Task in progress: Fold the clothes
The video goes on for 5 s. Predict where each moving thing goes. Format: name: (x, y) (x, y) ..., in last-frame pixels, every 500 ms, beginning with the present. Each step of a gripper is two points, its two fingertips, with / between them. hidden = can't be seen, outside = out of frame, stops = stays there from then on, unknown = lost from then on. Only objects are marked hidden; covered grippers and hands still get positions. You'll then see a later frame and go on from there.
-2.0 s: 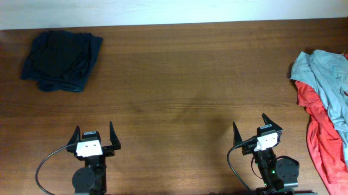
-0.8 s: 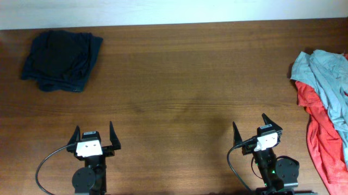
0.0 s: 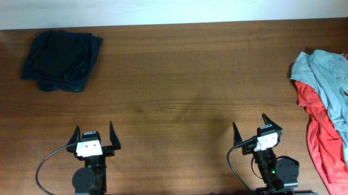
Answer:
robot's right gripper: (235, 123)/(262, 115) (236, 122)/(264, 115) (245, 118)/(277, 111) (259, 89)/(294, 86) (294, 45)/(329, 49) (323, 51)/(347, 58) (325, 55)/(340, 63) (325, 56)/(337, 65) (319, 63)/(329, 73) (326, 68)/(326, 68) (331, 63)/(331, 63)

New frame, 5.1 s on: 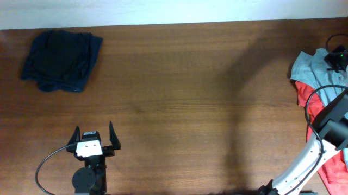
light blue T-shirt: (328, 87) (328, 87) (328, 87) (328, 87) (328, 87) (328, 87) (328, 87) (328, 85) (328, 82) (312, 79) (269, 83)
robot's right gripper: (333, 61)/(334, 62) (332, 58)/(336, 62) (330, 57)/(338, 65) (330, 57)/(337, 66) (336, 57)/(342, 67) (331, 59)/(336, 68) (336, 60)/(336, 60) (337, 49)/(337, 49) outside (296, 2)/(296, 2) (203, 15)/(203, 15)

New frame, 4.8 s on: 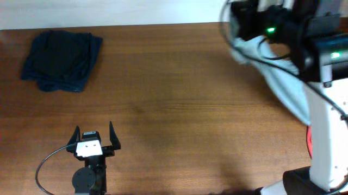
light blue T-shirt: (287, 79) (243, 90) (242, 91) (241, 91) (240, 90) (232, 92) (227, 94) (226, 99) (225, 101) (223, 100) (221, 100)
robot's left gripper: (79, 127)/(109, 122) (79, 127)/(109, 122) (79, 127)/(109, 122) (79, 127)/(109, 122) (107, 120)/(135, 129) (121, 123)/(145, 136) (119, 109)/(145, 125) (130, 88)/(151, 105) (140, 97)/(157, 117) (152, 94)/(168, 116) (157, 82)/(175, 105)
robot's right gripper: (226, 8)/(226, 8) (184, 24)/(185, 24) (182, 27)/(182, 27) (179, 31)/(179, 31) (176, 27)/(176, 26) (171, 21)/(171, 21) (170, 21)/(170, 21) (174, 37)/(174, 36) (171, 35)/(171, 35) (161, 38)/(162, 38) (158, 40)/(159, 40)

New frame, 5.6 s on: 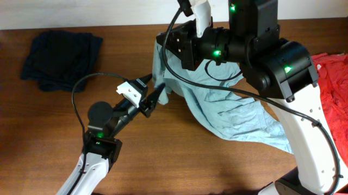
light blue T-shirt: (219, 99) (217, 104) (214, 108) (213, 107) (211, 108) stops
robot's left gripper: (153, 75)/(163, 84) (130, 76)/(141, 81) (121, 77)/(132, 81) (116, 82)/(128, 85) (116, 82)/(128, 85) (111, 76)/(131, 82) (119, 64)/(139, 70) (155, 34)/(172, 40) (187, 46)/(205, 55) (210, 57)/(210, 57) (208, 71)/(208, 71)
robot's right gripper: (159, 41)/(159, 41) (165, 54)/(165, 54) (162, 81)/(162, 81) (153, 112)/(153, 112) (150, 146)/(150, 146) (139, 159)/(156, 147) (181, 107)/(204, 100) (229, 86)/(254, 87) (279, 87)/(286, 89) (278, 93)/(287, 96) (268, 91)/(296, 100)

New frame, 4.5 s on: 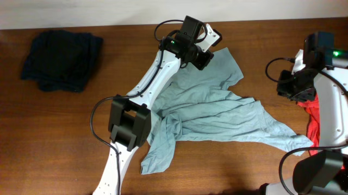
light blue T-shirt: (209, 111) (209, 111) (209, 111) (207, 108) (201, 102) (195, 97) (192, 93) (192, 93) (190, 91) (186, 84) (185, 82)
robot's left gripper: (210, 57)/(210, 57) (208, 71)/(208, 71) (205, 71)/(205, 71) (201, 62)/(201, 62) (169, 46)/(169, 46) (165, 30)/(165, 30) (161, 55)/(162, 56) (165, 61)/(165, 61) (164, 57)/(164, 57) (161, 45)/(161, 45) (158, 40)/(160, 41)
robot's right gripper: (278, 93)/(287, 96) (268, 91)/(296, 100) stops

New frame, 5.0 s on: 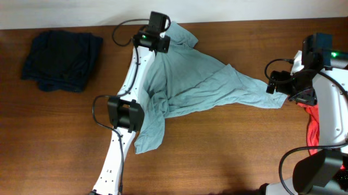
robot's left gripper: (158, 40)/(160, 41) (139, 42)/(158, 42) (133, 44)/(157, 43) stops
robot's right gripper: (268, 91)/(296, 100) (268, 91)/(296, 100) (267, 76)/(294, 85) (237, 70)/(256, 69) (223, 65)/(238, 62) (226, 67)/(233, 65) (230, 66)/(230, 66) (235, 66)/(235, 66) (240, 91)/(241, 91) (244, 109)/(245, 109) (247, 125)/(247, 125)

